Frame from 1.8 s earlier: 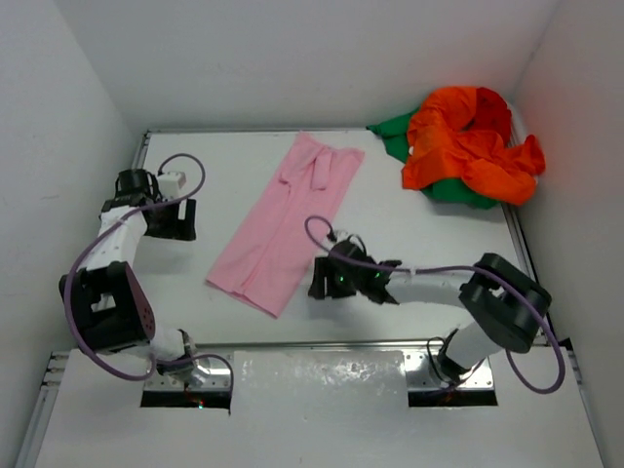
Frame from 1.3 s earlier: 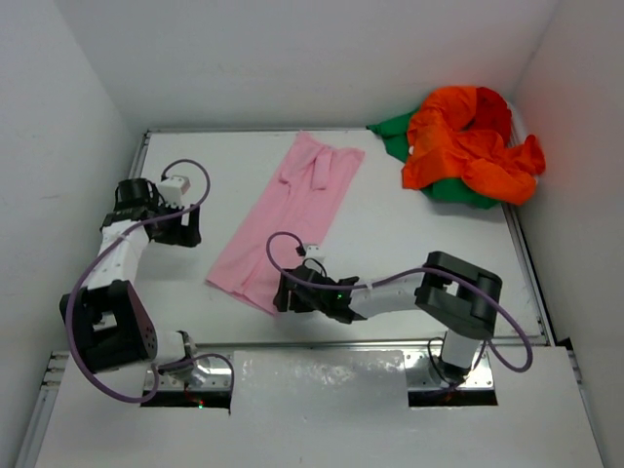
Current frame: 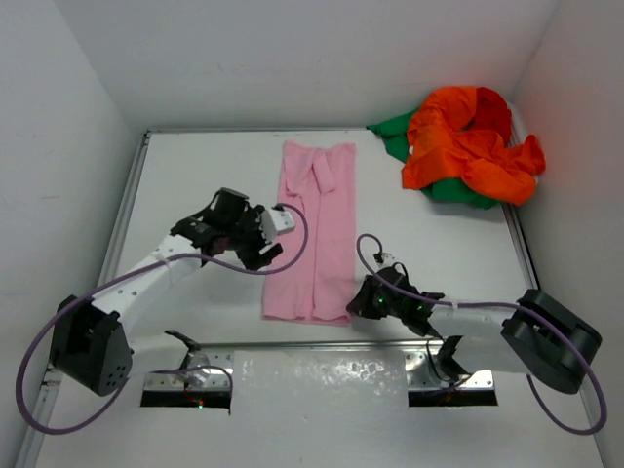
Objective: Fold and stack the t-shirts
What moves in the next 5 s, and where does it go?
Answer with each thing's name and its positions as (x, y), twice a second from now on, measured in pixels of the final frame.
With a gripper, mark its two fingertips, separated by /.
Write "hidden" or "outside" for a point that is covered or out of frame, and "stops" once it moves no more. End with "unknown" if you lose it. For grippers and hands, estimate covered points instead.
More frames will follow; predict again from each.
pink t-shirt: (313, 234) (314, 237) (314, 237) (314, 235) (315, 219) (317, 202) (317, 197) (317, 195) stops
robot's left gripper: (262, 240)/(270, 262) (279, 296)/(267, 314) (282, 315)/(272, 326) (282, 319)/(281, 320) (296, 292)/(296, 292) (296, 220)/(296, 220) (291, 187)/(291, 187) (289, 186)/(289, 186) (284, 163)/(292, 176) (278, 146)/(284, 157) (282, 186)/(288, 192)
robot's right gripper: (349, 309)/(349, 309) (353, 325)/(366, 323) (348, 324)/(360, 323) (344, 319)/(349, 319) (352, 291)/(352, 291) (353, 221)/(353, 221) (348, 195)/(348, 195) (351, 197)/(351, 197) (354, 181)/(362, 185) (357, 177)/(357, 177) (346, 190)/(346, 190)

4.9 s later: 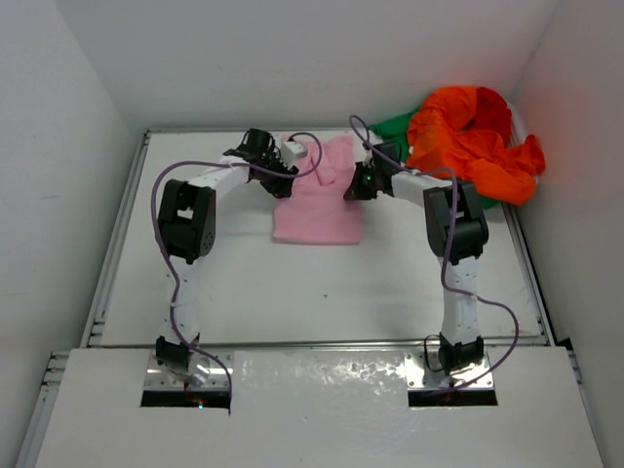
pink t-shirt: (317, 192) (315, 191) (315, 191) (315, 191) (315, 193) (315, 199) (317, 238) (315, 261) (315, 259) (314, 247) (313, 235)
robot's left gripper: (285, 187)/(290, 193) (269, 160)/(284, 171) (278, 214)/(280, 233) (274, 220)/(275, 239) (275, 227)/(276, 236) (274, 240)/(274, 240) (265, 289)/(265, 289) (276, 271)/(276, 271) (274, 234)/(274, 234) (282, 211)/(282, 211) (275, 193)/(283, 198)
robot's right gripper: (345, 194)/(345, 194) (354, 185)/(354, 185) (355, 211)/(370, 216) (345, 235)/(358, 241) (343, 235)/(348, 238) (348, 243)/(348, 243) (354, 290)/(354, 290) (354, 281)/(354, 281) (358, 245)/(358, 245) (358, 228)/(358, 228) (360, 206)/(363, 208)

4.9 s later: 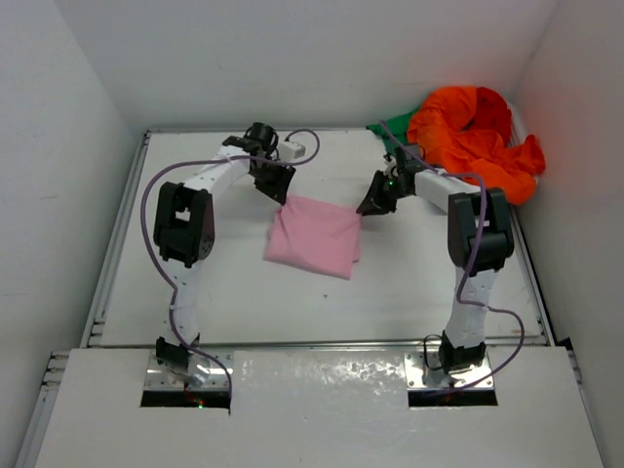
pink t-shirt: (314, 236) (311, 230) (311, 231) (314, 228) (318, 222) (318, 222) (319, 224) (321, 229) (318, 239) stops
robot's left gripper: (278, 199)/(283, 202) (255, 161)/(267, 165) (293, 191)/(298, 195) (274, 175)/(293, 183) (258, 213)/(264, 216) (265, 237)/(276, 241) (277, 247)/(277, 247) (269, 250)/(269, 250) (262, 247)/(268, 251) (262, 254)/(267, 258) (263, 253)/(268, 256)
robot's right gripper: (358, 209)/(361, 211) (375, 192)/(377, 192) (349, 212)/(349, 212) (354, 190)/(355, 191) (359, 182)/(368, 185) (355, 191)/(363, 194) (354, 194)/(354, 194) (368, 206)/(368, 206) (367, 202)/(376, 206) (291, 165)/(303, 164) (283, 185)/(292, 186)

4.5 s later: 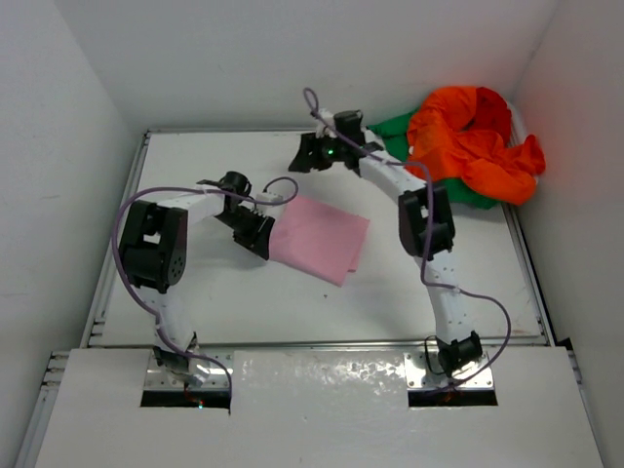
pink t-shirt: (318, 239) (318, 239) (318, 239) (318, 239) (319, 240) (319, 240) (318, 239) (317, 239) (316, 239) (315, 238) (284, 221)
robot's left gripper: (262, 254)/(267, 258) (263, 253)/(268, 256) (263, 250)/(269, 254) (263, 251)/(268, 255) (265, 252)/(267, 253) (268, 253)/(268, 253) (268, 256)/(268, 256) (264, 257)/(270, 261) (261, 214)/(273, 218) (279, 229)/(284, 231) (260, 218)/(260, 218)
robot's right gripper: (291, 166)/(302, 165) (283, 185)/(292, 186) (288, 187)/(295, 188) (285, 195)/(291, 195) (287, 199)/(295, 198) (293, 199)/(297, 198) (296, 198)/(296, 198) (295, 182)/(306, 182) (359, 161)/(373, 162) (369, 210)/(384, 212) (382, 203)/(397, 205)

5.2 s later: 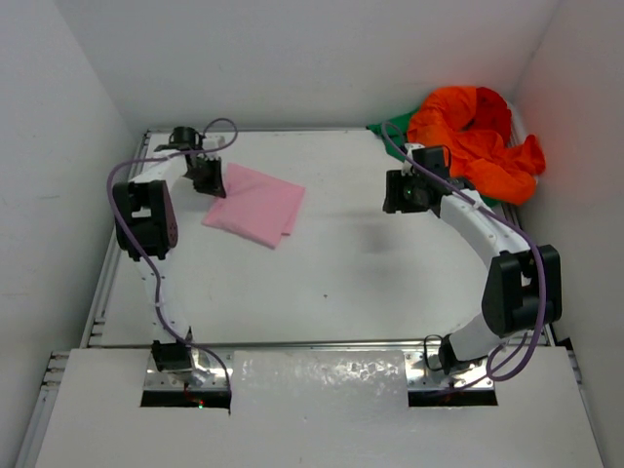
pink t-shirt: (255, 205) (197, 167) (182, 157) (178, 157) stops
orange t-shirt: (468, 149) (468, 149) (468, 149) (468, 149) (468, 149) (468, 149) (488, 129) (508, 110) (463, 139) (314, 223) (305, 227)
robot's left gripper: (224, 196)/(224, 196) (167, 168)/(167, 168) (150, 159)/(150, 159) (117, 161)/(140, 158) (126, 135)/(152, 136) (155, 155)/(180, 157) (157, 151)/(181, 152) (155, 134)/(180, 137) (156, 137)/(182, 141) (156, 143)/(182, 147) (151, 163)/(177, 166)
robot's right gripper: (385, 206)/(400, 206) (389, 198)/(405, 198) (391, 198)/(407, 197) (393, 178)/(410, 179) (468, 139)/(484, 147) (481, 171)/(482, 172) (517, 127)/(517, 127) (545, 22)/(545, 22) outside (317, 105)/(338, 114) (303, 241)/(314, 232)

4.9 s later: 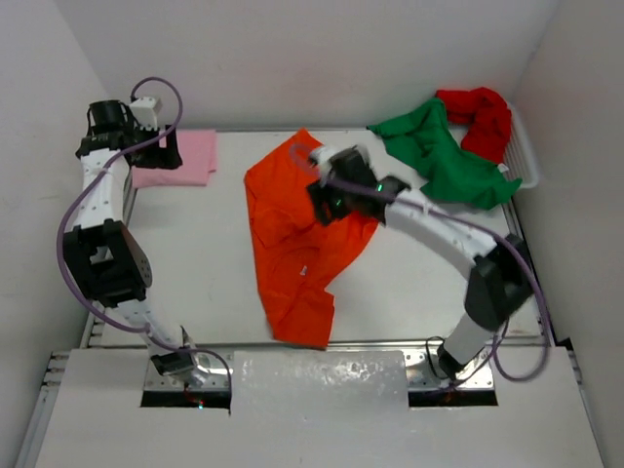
orange t-shirt: (305, 227) (305, 227) (303, 221) (279, 214) (277, 210) (289, 208) (301, 205) (304, 205) (309, 158) (313, 120) (319, 183)
robot's left gripper: (153, 159)/(179, 162) (151, 178)/(177, 181) (150, 181)/(176, 184) (134, 172)/(162, 174) (141, 140)/(169, 144) (247, 204)/(261, 217) (268, 192)/(280, 199) (277, 198)/(277, 198) (265, 129)/(265, 129) (207, 18)/(207, 18) (215, 192)/(215, 192)
robot's right gripper: (316, 215)/(333, 207) (315, 340)/(322, 313) (306, 323)/(306, 323) (203, 204)/(203, 204) (361, 142)/(361, 142) (372, 245)/(372, 245) (371, 257)/(371, 257) (371, 250)/(371, 250) (389, 165)/(389, 165) (431, 54)/(431, 54) (395, 245)/(395, 245)

